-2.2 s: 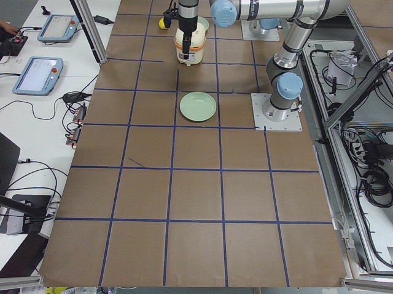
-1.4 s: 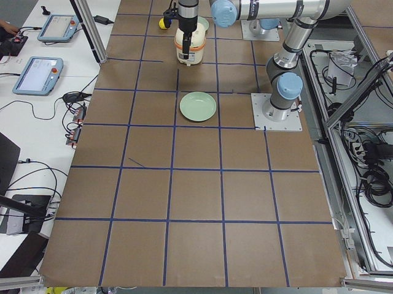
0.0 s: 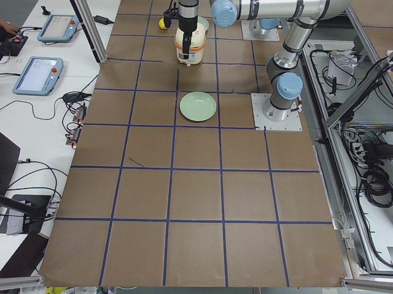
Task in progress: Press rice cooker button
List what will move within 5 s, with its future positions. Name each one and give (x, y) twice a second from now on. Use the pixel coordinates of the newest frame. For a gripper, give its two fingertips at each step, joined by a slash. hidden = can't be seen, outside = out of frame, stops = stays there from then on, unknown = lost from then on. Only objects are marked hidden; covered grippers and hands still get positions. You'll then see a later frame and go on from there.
robot's right gripper: outside outside outside outside (195, 3)/(195, 3) (193, 10)/(193, 10) (190, 14)/(190, 14) (190, 19)/(190, 19) (188, 22)/(188, 22) stops

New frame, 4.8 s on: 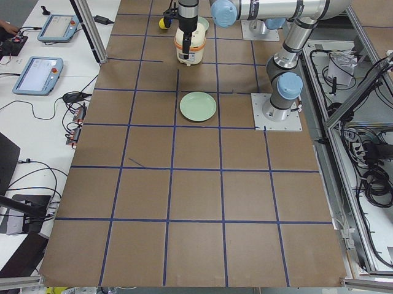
white rice cooker lid: (190, 34) (190, 34) (190, 31) (190, 28) stops
robot's right gripper: (188, 23)/(188, 23) (190, 24)/(190, 24) (190, 24)/(190, 24) (187, 14)/(187, 13) outside outside outside stops

